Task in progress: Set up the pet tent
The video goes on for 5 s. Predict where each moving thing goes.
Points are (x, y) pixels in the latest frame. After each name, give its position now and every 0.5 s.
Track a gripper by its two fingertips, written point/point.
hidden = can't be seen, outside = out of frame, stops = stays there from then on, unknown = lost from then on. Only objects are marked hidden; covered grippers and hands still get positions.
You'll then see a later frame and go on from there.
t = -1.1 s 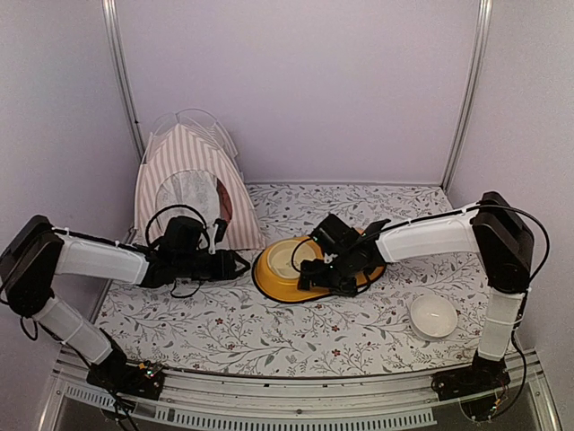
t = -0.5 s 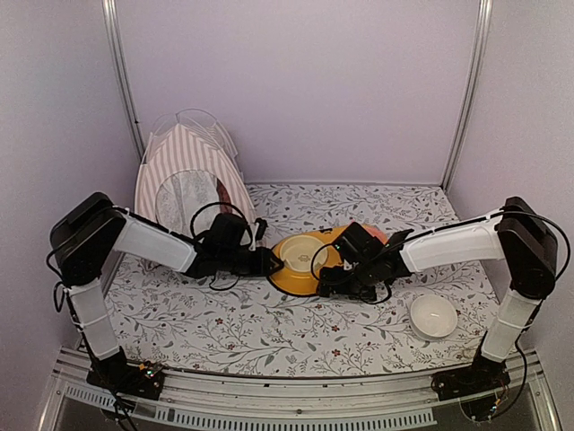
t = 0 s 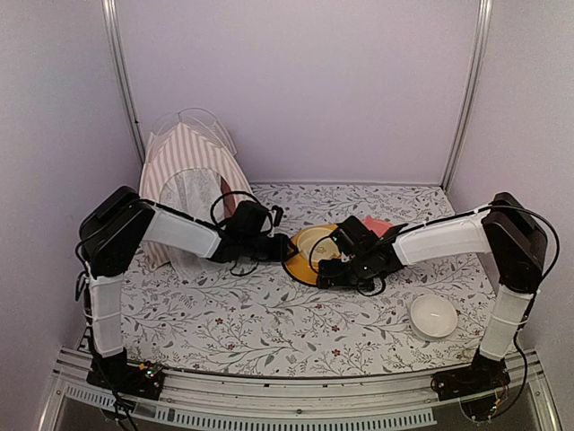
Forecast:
yellow double-bowl pet feeder: (343, 252) (343, 238) (343, 230) stops
robot's left gripper: (288, 251)/(296, 250) (273, 240)/(282, 239) (238, 258)/(249, 257) (205, 249)/(224, 247) (171, 242)/(199, 233) (149, 235)/(179, 227) (136, 223)/(168, 221) (122, 233)/(154, 230) (124, 222)/(157, 220) stops
robot's right gripper: (318, 282)/(351, 285) (314, 265)/(346, 268) (314, 255)/(345, 257) (341, 241)/(374, 243) (403, 218)/(435, 225) (438, 221)/(469, 227) (441, 225)/(468, 229) (439, 220)/(469, 223) stops

